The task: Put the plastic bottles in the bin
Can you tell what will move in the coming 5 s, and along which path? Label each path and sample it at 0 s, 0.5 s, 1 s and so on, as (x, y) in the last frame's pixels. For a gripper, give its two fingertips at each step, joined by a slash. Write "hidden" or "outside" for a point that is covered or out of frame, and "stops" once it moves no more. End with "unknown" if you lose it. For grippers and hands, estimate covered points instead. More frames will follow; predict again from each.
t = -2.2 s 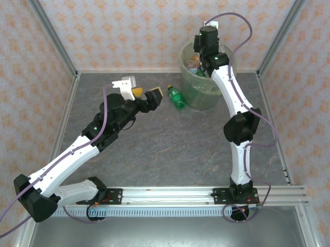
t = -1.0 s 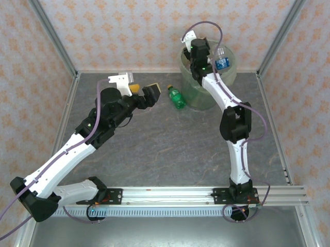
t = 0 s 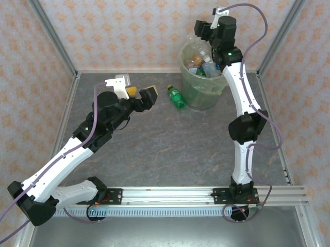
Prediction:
green plastic bottle with yellow cap: (176, 97) (176, 97) (176, 97) (176, 97) (176, 97) (176, 97) (176, 97) (176, 97) (176, 96) (169, 87) (162, 78)
robot's left gripper: (136, 88)/(154, 87) (134, 88)/(152, 87) (135, 90)/(153, 89) (133, 93)/(150, 91) (136, 96)/(153, 93) (148, 103)/(162, 98) (168, 105)/(178, 99) (173, 102)/(182, 96) (173, 102)/(181, 96) (168, 103)/(175, 98) (160, 88)/(167, 84)
robot's right gripper: (198, 23)/(212, 24) (188, 35)/(198, 37) (181, 41)/(192, 42) (181, 45)/(190, 46) (182, 44)/(192, 46) (189, 42)/(206, 46) (209, 51)/(228, 57) (218, 52)/(238, 58) (219, 53)/(240, 58) (215, 54)/(235, 59) (191, 50)/(209, 55)

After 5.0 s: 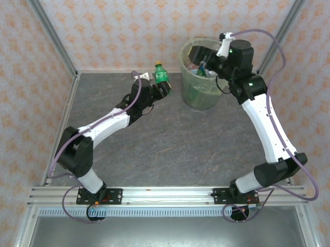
green plastic bottle with yellow cap: (162, 78) (155, 71) (156, 76) (156, 79) (167, 75) (205, 62) (215, 60) (217, 68) (219, 72) stops
robot's left gripper: (160, 88)/(167, 85) (153, 83)/(160, 82) (153, 87)/(160, 88) (152, 90)/(160, 92) (143, 87)/(160, 90) (137, 84)/(154, 86) (134, 84)/(151, 85) (132, 85)/(149, 86) (132, 85)/(149, 86) (132, 88)/(149, 87) (129, 89)/(147, 88)
robot's right gripper: (192, 50)/(210, 55) (160, 57)/(171, 59) (151, 57)/(159, 59) (152, 61)/(156, 62) (163, 56)/(167, 58) (222, 41)/(224, 44) (233, 45)/(234, 49) (228, 48)/(231, 57) (229, 35)/(239, 51) (213, 35)/(226, 48) (191, 38)/(204, 49)

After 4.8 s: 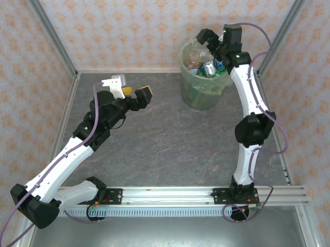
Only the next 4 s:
robot's left gripper: (131, 88)/(148, 87) (128, 91)/(146, 90) (125, 92)/(143, 90) (104, 101)/(124, 94) (91, 122)/(111, 114) (86, 127)/(104, 119) (85, 123)/(103, 116) (90, 118)/(108, 112) (90, 115)/(109, 110)
robot's right gripper: (200, 37)/(212, 48) (188, 40)/(201, 49) (189, 41)/(203, 50) (204, 58)/(220, 66) (225, 106)/(244, 113) (230, 122)/(248, 129) (227, 111)/(244, 117) (224, 114)/(242, 118) (225, 111)/(243, 116)

